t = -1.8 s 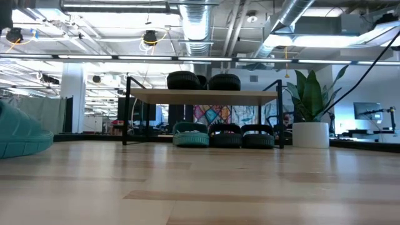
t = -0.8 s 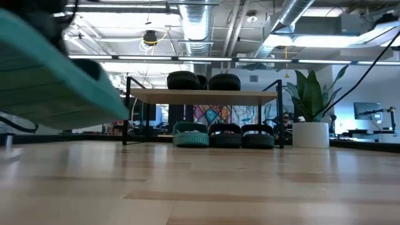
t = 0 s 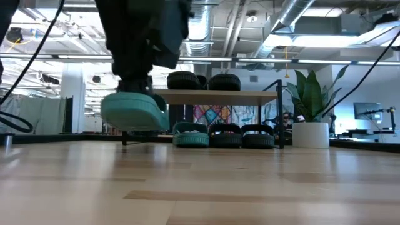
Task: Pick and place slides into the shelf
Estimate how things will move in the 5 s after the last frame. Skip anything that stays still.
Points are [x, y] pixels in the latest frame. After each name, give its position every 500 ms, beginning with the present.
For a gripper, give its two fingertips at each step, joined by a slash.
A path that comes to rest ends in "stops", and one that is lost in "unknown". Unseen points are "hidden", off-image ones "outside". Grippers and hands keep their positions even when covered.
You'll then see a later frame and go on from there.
teal slide sandal: [135, 112] [147, 124] [150, 125] [148, 133] stops
robot's left gripper: [140, 103]/[140, 103] [150, 114]/[150, 115] [153, 118]/[153, 118] [150, 121]/[150, 124] [152, 120]/[152, 126] [147, 121]/[147, 128] [146, 115]/[146, 123] [152, 100]/[152, 107] [135, 90]/[133, 94] [123, 91]/[123, 91] [115, 107]/[115, 107]

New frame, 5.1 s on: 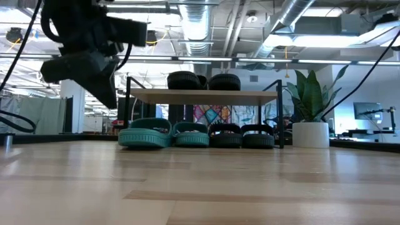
robot's left gripper: [114, 111]/[114, 111] [122, 132]/[122, 132] [136, 133]/[136, 133] [136, 137]/[136, 137] [136, 139]/[136, 139] [139, 141]/[139, 141] [143, 141]/[143, 141] [150, 141]/[150, 141] [150, 141]/[150, 141] [174, 126]/[174, 126] [192, 132]/[192, 132]

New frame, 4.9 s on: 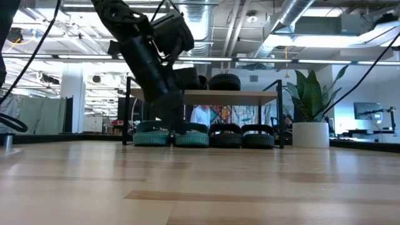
robot's left gripper: [188, 134]/[188, 134] [196, 127]/[196, 127] [197, 128]/[197, 128] [208, 138]/[208, 138] [198, 141]/[198, 141] [193, 141]/[193, 141] [190, 142]/[190, 142] [191, 141]/[192, 142] [190, 138]/[191, 139] [188, 140]/[191, 143] [189, 142]/[191, 146]

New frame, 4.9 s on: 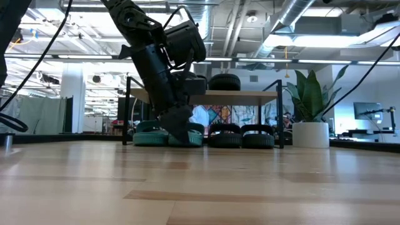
robot's left gripper: [188, 140]/[191, 145] [191, 140]/[194, 143] [233, 43]/[236, 39] outside outside outside outside outside outside [100, 9]/outside [102, 14]/[97, 4]
robot's right gripper: outside outside outside outside outside outside outside outside outside/[314, 7] [325, 8]/[320, 16] [321, 21]/[317, 28]

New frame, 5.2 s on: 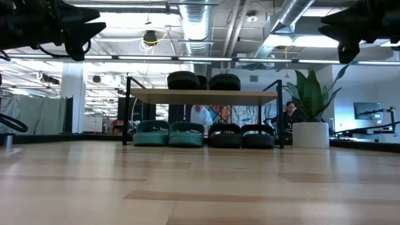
robot's left gripper: [104, 21]/[99, 11] [103, 19]/[98, 10] [104, 22]/[100, 13] [107, 50]/[103, 42] [104, 53]/[98, 45] stops
robot's right gripper: [321, 21]/[317, 29] [320, 33]/[316, 40] [318, 43]/[314, 50] [317, 52]/[313, 57] stops

